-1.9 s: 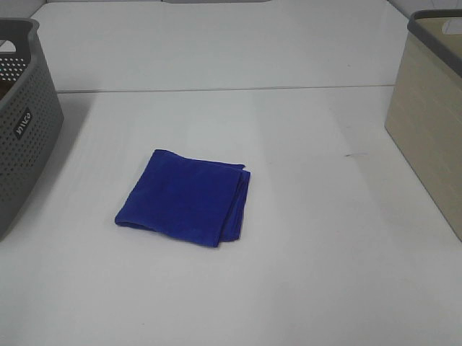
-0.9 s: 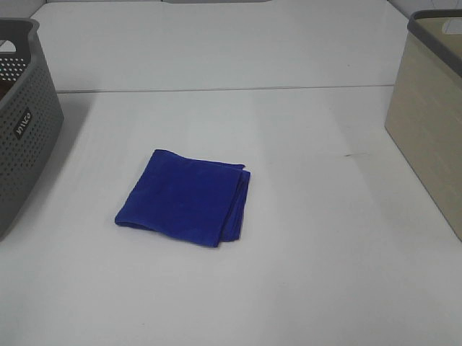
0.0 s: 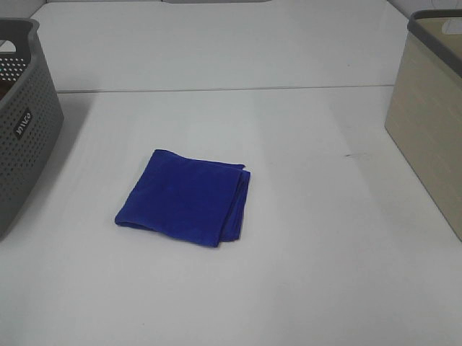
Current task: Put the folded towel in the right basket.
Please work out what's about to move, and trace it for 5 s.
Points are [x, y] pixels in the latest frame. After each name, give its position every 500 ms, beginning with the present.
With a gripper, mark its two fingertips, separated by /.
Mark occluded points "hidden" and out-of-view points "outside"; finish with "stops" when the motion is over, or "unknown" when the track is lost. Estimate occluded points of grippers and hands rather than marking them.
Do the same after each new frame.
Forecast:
folded blue towel: [186, 197] [186, 197] [186, 197] [186, 197] [186, 197] [186, 197] [186, 197] [186, 197] [186, 197] [178, 197] [154, 198]
black robot gripper: outside outside outside outside outside [352, 57]/[425, 94] [261, 127]/[323, 156] [235, 152]/[290, 180] [219, 170]/[270, 198] [196, 181]/[241, 203] [180, 191]/[202, 197]

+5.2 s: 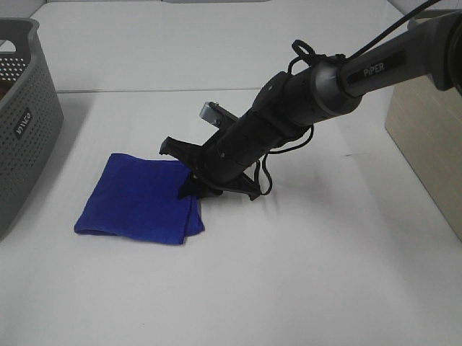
folded blue towel: [142, 199] [176, 173] [316, 85] [452, 45] hidden hidden hidden hidden hidden hidden hidden
black robot gripper: [179, 197]/[185, 197] [198, 159]/[204, 159] [235, 83]/[241, 84] outside outside outside [427, 16]/[461, 26] outside outside outside outside

